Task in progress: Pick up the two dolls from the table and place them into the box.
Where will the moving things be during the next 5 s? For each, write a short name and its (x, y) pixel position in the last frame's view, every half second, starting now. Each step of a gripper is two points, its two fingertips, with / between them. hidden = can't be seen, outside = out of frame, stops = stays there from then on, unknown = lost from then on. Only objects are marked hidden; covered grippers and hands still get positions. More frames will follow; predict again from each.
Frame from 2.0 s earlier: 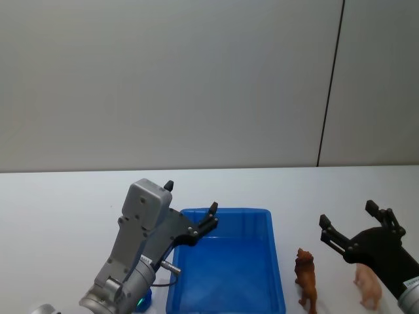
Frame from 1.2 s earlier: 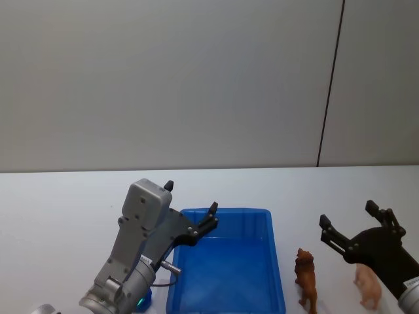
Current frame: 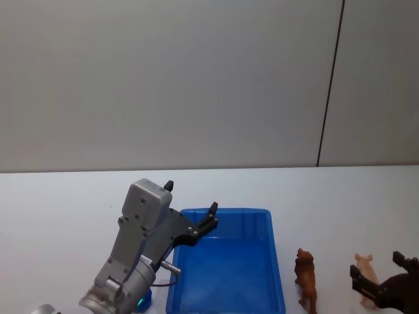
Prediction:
pink toy pig: (368, 282) (369, 281) (369, 280) (363, 267) (344, 234) (299, 211) (255, 227) (228, 279) (222, 289) stops
robot's right gripper: (353, 270)/(393, 257) (351, 283)/(390, 272) (355, 285)/(380, 279) (362, 277)/(376, 275) (342, 242)/(356, 238) (293, 215)/(307, 210) (245, 223)/(262, 215) (233, 228)/(265, 212) (262, 228)/(297, 212) (283, 243)/(319, 230) (293, 259)/(328, 249)

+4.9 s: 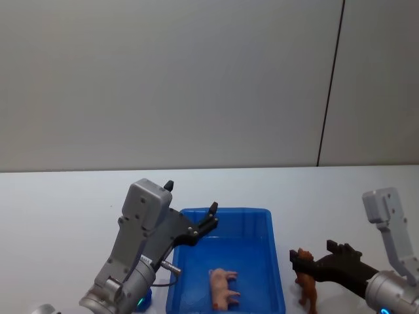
pink toy pig: (222, 289) (222, 289) (222, 289) (222, 289) (222, 289) (215, 292) (209, 295) stops
brown toy lion: (306, 279) (306, 278) (305, 272) (299, 244) (264, 212) (255, 232) (246, 253) (242, 261) stops
robot's left gripper: (170, 182)/(212, 203) (170, 182)/(212, 203) (170, 182)/(212, 203) (170, 182)/(212, 203) (170, 182)/(212, 203) (170, 182)/(212, 203) (170, 182)/(212, 203) (170, 182)/(212, 203) (152, 192)/(195, 212) (115, 230)/(159, 249) (102, 268)/(145, 285)
robot's right gripper: (292, 256)/(327, 246) (295, 264)/(320, 258) (297, 260)/(311, 257) (292, 229)/(305, 225) (257, 198)/(270, 193) (228, 207)/(253, 198) (243, 211)/(276, 197) (277, 213)/(310, 199) (288, 214)/(321, 199) (291, 215)/(325, 199) (292, 215)/(326, 199)

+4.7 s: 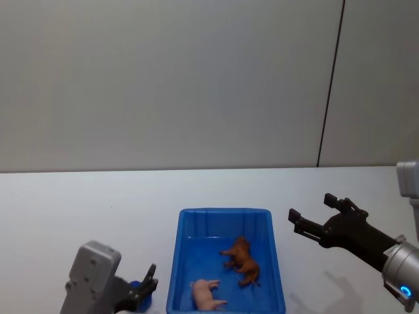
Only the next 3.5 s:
round blue toy: (138, 296) (138, 296) (138, 295) (136, 290) (135, 284) (136, 262) (165, 235) hidden
robot's left gripper: (106, 248)/(150, 265) (103, 277)/(145, 295) (111, 286)/(150, 304) (120, 287)/(151, 303) (127, 288)/(146, 299) (123, 257)/(140, 266) (154, 225)/(168, 234) (193, 220)/(220, 239)

